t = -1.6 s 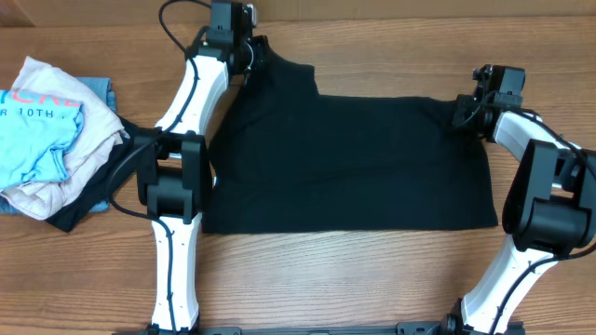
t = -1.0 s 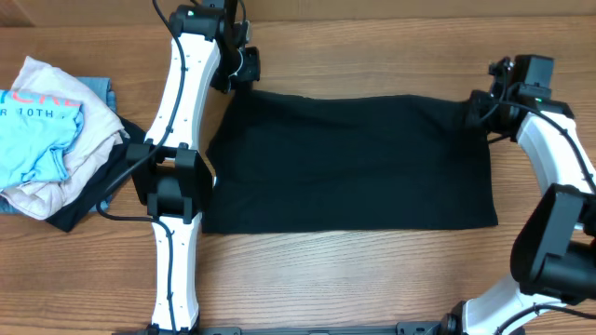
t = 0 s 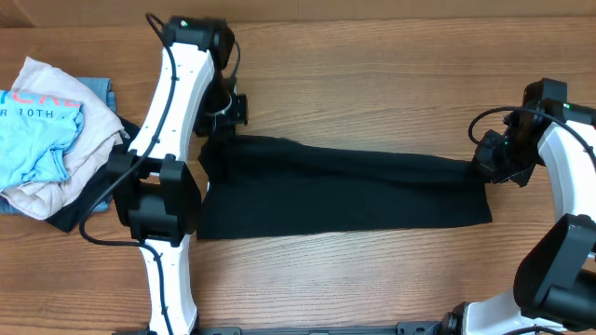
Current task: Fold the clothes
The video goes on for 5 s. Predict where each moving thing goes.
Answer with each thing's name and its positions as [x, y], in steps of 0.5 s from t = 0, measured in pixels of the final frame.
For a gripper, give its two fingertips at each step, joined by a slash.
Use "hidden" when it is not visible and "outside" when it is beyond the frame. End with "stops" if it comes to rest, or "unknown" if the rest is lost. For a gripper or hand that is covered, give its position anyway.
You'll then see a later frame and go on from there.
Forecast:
black shirt: [335, 190] [335, 198] [335, 206] [335, 206] [335, 206] [334, 196] [321, 166] [319, 159] stops
robot's left gripper: [232, 147]/[232, 147] [228, 200]/[228, 200] [225, 224]/[225, 224] [207, 226]/[235, 224] [233, 188]/[233, 188] [237, 194]/[237, 194] [230, 141]/[231, 141] [207, 121]/[217, 118] [216, 152]/[226, 150] stops
robot's right gripper: [478, 173]/[479, 173] [488, 197]/[488, 197] [478, 210]/[478, 210] [461, 195]/[494, 216] [459, 189]/[459, 189] [447, 187]/[447, 188] [424, 142]/[424, 142] [440, 131]/[440, 131] [441, 183]/[441, 183] [448, 185]/[448, 185] [379, 154]/[379, 154]

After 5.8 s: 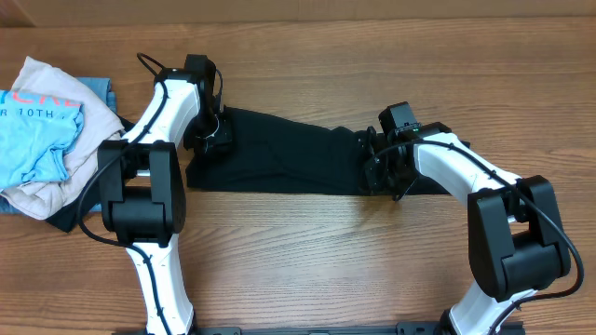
black shirt: [319, 159] [319, 158] [319, 158] [319, 158] [317, 155] [317, 154] [316, 154] [346, 151] [343, 149] [330, 149] [323, 150]
robot's left gripper: [213, 154]/[225, 152] [213, 154]/[225, 152] [213, 154]/[225, 152] [211, 155]/[228, 152] [212, 153]/[228, 150] [197, 112]/[226, 105] [158, 123]/[187, 110] [166, 128]/[192, 115] [171, 126]/[197, 112] stops
robot's right gripper: [368, 189]/[368, 189] [406, 176]/[406, 176] [459, 168]/[460, 168] [466, 158]/[500, 178] [452, 166]/[478, 178] [449, 166]/[470, 175] [454, 166]/[455, 167] [500, 143]/[500, 143] [454, 113]/[454, 113] [382, 130]/[382, 130] [356, 133]/[356, 133]

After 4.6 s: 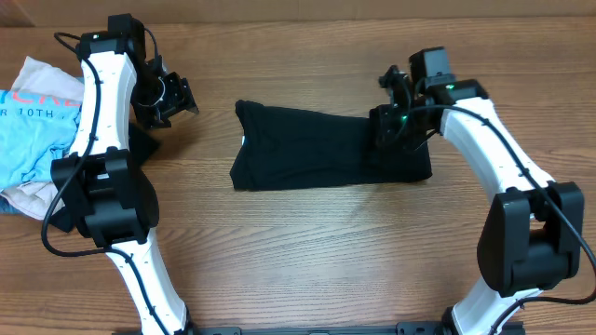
robot's left gripper: [171, 126]/[197, 112] [171, 127]/[197, 113] [171, 128]/[197, 114] [187, 122]/[192, 119] [320, 102]/[320, 102] [348, 122]/[348, 122] [352, 131]/[352, 131] [337, 103]/[342, 104] [357, 144]/[357, 144] [344, 159]/[344, 159] [340, 160]/[340, 160]
robot's right gripper: [371, 132]/[372, 132] [356, 133]/[356, 133] [336, 142]/[348, 140] [371, 131]/[372, 131] [363, 164]/[363, 164] [366, 166]/[367, 166] [365, 168]/[365, 168] [366, 143]/[366, 143] [408, 118]/[408, 118] [397, 136]/[397, 136] [402, 135]/[402, 135]

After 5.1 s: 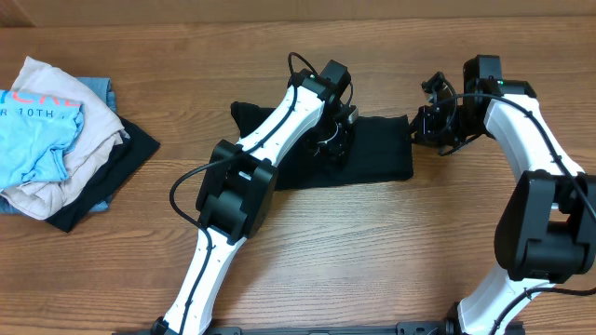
black shirt: [319, 149] [319, 149] [319, 149] [319, 149] [319, 149] [319, 149] [328, 149] [347, 147] [350, 145] [348, 146] [343, 147]
robot's left gripper: [340, 160]/[340, 160] [342, 149]/[342, 149] [295, 109]/[307, 109] [269, 113]/[294, 112] [268, 115]/[294, 114] [267, 115]/[295, 114] [318, 117]/[318, 117] [330, 115]/[330, 115] [332, 117]/[332, 117] [274, 95]/[274, 95] [241, 103]/[241, 103]
robot's right gripper: [402, 138]/[402, 138] [396, 168]/[396, 168] [406, 130]/[428, 131] [407, 147]/[421, 146] [400, 153]/[415, 153] [396, 151]/[399, 151] [406, 153]/[406, 153] [427, 137]/[427, 137] [437, 113]/[437, 113] [420, 109]/[421, 109] [367, 113]/[367, 113]

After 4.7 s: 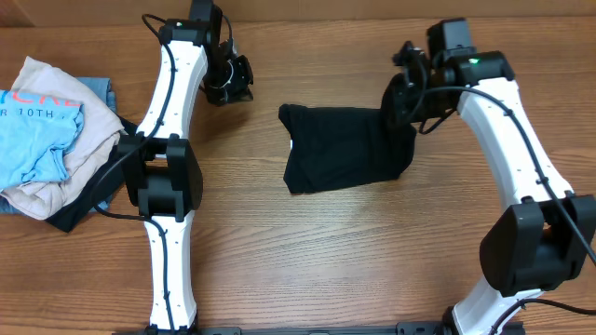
black shirt: [346, 147] [339, 147] [333, 147] [331, 148] [328, 147] [327, 147] [327, 147] [327, 148] [325, 150] [323, 151] [320, 152]
robot's left gripper: [252, 98]/[252, 98] [238, 103]/[239, 103] [239, 113]/[239, 113] [239, 113]/[239, 113] [239, 115]/[239, 115] [249, 113]/[249, 113] [276, 100]/[293, 95] [302, 105]/[315, 105] [295, 120]/[295, 120] [292, 121]/[292, 121] [288, 121]/[288, 121]
robot's right gripper: [388, 114]/[388, 114] [346, 115]/[347, 115] [333, 116]/[334, 116] [311, 125]/[312, 124] [298, 138]/[300, 137] [285, 130]/[305, 126] [380, 132]/[407, 136] [403, 135]/[433, 139] [406, 137]/[426, 141] [324, 143]/[324, 143] [306, 166]/[306, 166]

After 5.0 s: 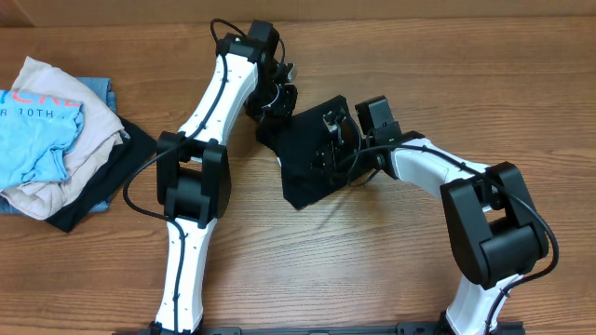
robot's left gripper: [288, 121]/[288, 121] [275, 119]/[292, 119] [284, 106]/[284, 106] [278, 134]/[278, 134] [295, 140]/[295, 140] [305, 183]/[305, 183] [307, 187]/[307, 187] [307, 187]/[308, 187] [307, 187]/[307, 187] [307, 187]/[308, 187] [309, 167]/[309, 167]
robot's right gripper: [306, 166]/[306, 166] [317, 169]/[317, 169] [317, 169]/[317, 169] [317, 169]/[317, 169] [317, 169]/[317, 169] [317, 169]/[317, 169] [311, 128]/[314, 129] [320, 108]/[320, 108] [313, 100]/[313, 100] [349, 136]/[349, 136] [356, 147]/[356, 147]

